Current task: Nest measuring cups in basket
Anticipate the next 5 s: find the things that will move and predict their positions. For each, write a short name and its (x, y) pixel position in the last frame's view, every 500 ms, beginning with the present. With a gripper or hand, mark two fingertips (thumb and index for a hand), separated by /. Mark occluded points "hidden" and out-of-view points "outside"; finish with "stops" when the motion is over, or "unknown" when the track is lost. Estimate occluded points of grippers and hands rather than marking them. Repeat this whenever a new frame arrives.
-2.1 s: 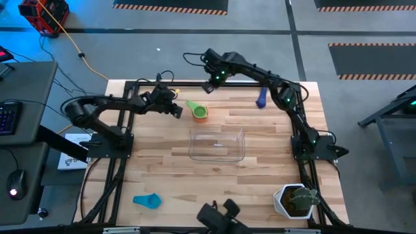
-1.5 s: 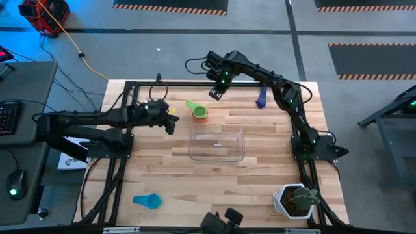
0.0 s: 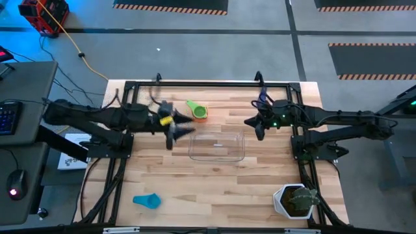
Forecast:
light blue measuring cup: (148, 201) (148, 201) hidden hidden (147, 202) (152, 185) (165, 138) (180, 110) (188, 108) (192, 109) (196, 110)
human hand: outside outside outside outside outside outside outside (152, 233)/(162, 216) (156, 233)/(165, 219) (162, 233)/(170, 223) (168, 233)/(175, 227)
robot's left gripper: (195, 121)/(195, 130) (171, 186)/(168, 198) (157, 192)/(152, 203) (160, 191)/(155, 201) (160, 196)/(158, 198) (158, 191)/(158, 191) (170, 124)/(170, 124) (191, 105)/(191, 105) (198, 104)/(198, 104) (205, 108)/(205, 108) (210, 106)/(209, 106)
robot's right gripper: (244, 122)/(244, 122) (245, 122)/(245, 122) (245, 119)/(245, 119) (246, 117)/(246, 117) (247, 117)/(247, 117) (247, 117)/(247, 117) (247, 117)/(247, 117) (249, 112)/(249, 112) (250, 111)/(250, 111) (248, 117)/(248, 117) (247, 117)/(247, 117)

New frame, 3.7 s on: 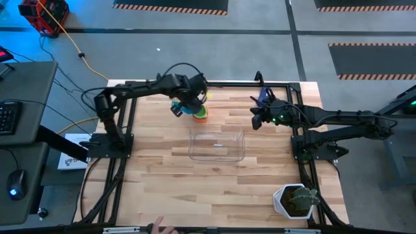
light blue measuring cup: (185, 107) (189, 108) (194, 109) stops
human hand: (152, 233)/(162, 216) (158, 233)/(167, 220) (165, 233)/(172, 224) (169, 233)/(175, 227) (167, 233)/(172, 227) (164, 233)/(169, 227) (158, 233)/(162, 227) outside outside outside outside
robot's left gripper: (194, 104)/(194, 104) (203, 107)/(203, 107) (206, 109)/(205, 109) (207, 102)/(207, 103) (202, 109)/(201, 109) (202, 108)/(201, 109) (202, 99)/(200, 102) (195, 116)/(195, 116) (185, 120)/(185, 120) (188, 113)/(188, 113) (188, 104)/(188, 104)

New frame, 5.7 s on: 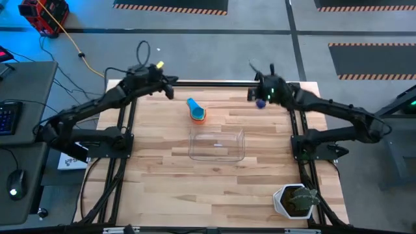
dark blue measuring cup: (261, 99) (261, 99) (261, 99) (256, 98) (247, 106) (242, 111) stops
robot's left gripper: (179, 78)/(179, 78) (170, 79)/(170, 79) stops
robot's right gripper: (252, 90)/(252, 90) (260, 95)/(266, 96) (264, 102)/(264, 102) (259, 99)/(259, 99) (249, 107)/(249, 107) (243, 111)/(243, 111) (243, 107)/(243, 107) (242, 107)/(242, 107) (242, 107)/(242, 107) (241, 110)/(241, 110) (245, 112)/(245, 112)

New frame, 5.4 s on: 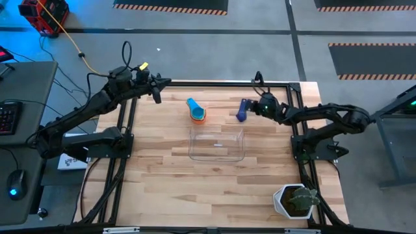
dark blue measuring cup: (242, 112) (242, 112) (242, 111) (242, 109) (243, 111) (233, 108) (224, 105) (220, 104) (219, 104) (218, 106) (216, 107)
robot's left gripper: (171, 80)/(171, 80) (172, 80)/(172, 80) (172, 80)/(172, 80) (172, 80)/(172, 80) (172, 80)/(172, 80) (180, 79)/(181, 80) (200, 91)/(200, 95) (204, 94)/(204, 99) (204, 95)/(204, 101) (205, 100)/(204, 106) (209, 101)/(207, 107)
robot's right gripper: (247, 104)/(247, 104) (245, 98)/(249, 99) (240, 101)/(246, 100) (244, 102)/(244, 102) (240, 97)/(240, 97) (218, 87)/(218, 87) (209, 84)/(209, 84) (207, 90)/(207, 90) (209, 87)/(209, 87) (208, 87)/(208, 87) (205, 88)/(205, 88)

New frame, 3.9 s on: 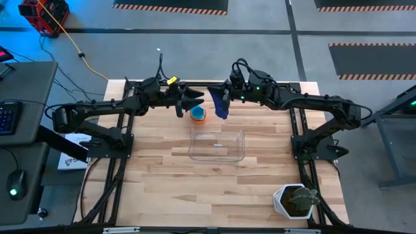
dark blue measuring cup: (220, 104) (218, 105) (216, 107) (215, 108) (214, 109) (213, 109) (211, 110) (208, 113) (205, 116) stops
robot's left gripper: (204, 94)/(204, 100) (205, 101)/(204, 107) (208, 99)/(206, 106) (208, 102)/(205, 108) (216, 102)/(214, 108) (215, 101)/(214, 103) (202, 90)/(202, 91) (198, 104)/(198, 104) (206, 116)/(206, 116) (208, 122)/(208, 122) (208, 121)/(208, 122)
robot's right gripper: (208, 88)/(208, 88) (208, 88)/(208, 88) (205, 88)/(205, 88) (204, 90)/(204, 90) (204, 91)/(204, 91) (204, 92)/(204, 92) (215, 88)/(217, 82) (212, 98)/(214, 96) (206, 104)/(210, 105) (207, 112)/(210, 112) (208, 113)/(209, 113)

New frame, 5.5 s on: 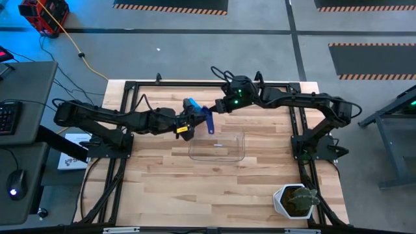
dark blue measuring cup: (208, 119) (223, 111) (235, 106) (234, 83) (229, 84) (225, 85) (225, 85) (224, 84) (215, 85) (205, 108) (198, 112)
robot's left gripper: (207, 116)/(207, 119) (196, 111)/(197, 116) (199, 104)/(202, 108) (212, 98)/(215, 104) (214, 93)/(216, 98) (215, 94)/(216, 96) (216, 94)/(217, 95) (217, 93)/(217, 93) (205, 91)/(206, 91) (196, 108)/(196, 108) (190, 111)/(190, 111)
robot's right gripper: (209, 110)/(209, 110) (225, 98)/(225, 98) (241, 98)/(241, 98) (243, 80)/(243, 80) (235, 79)/(235, 79) (233, 81)/(233, 81) (232, 82)/(232, 82) (233, 82)/(233, 82) (238, 82)/(243, 82) (220, 108)/(224, 103) (206, 112)/(210, 104)

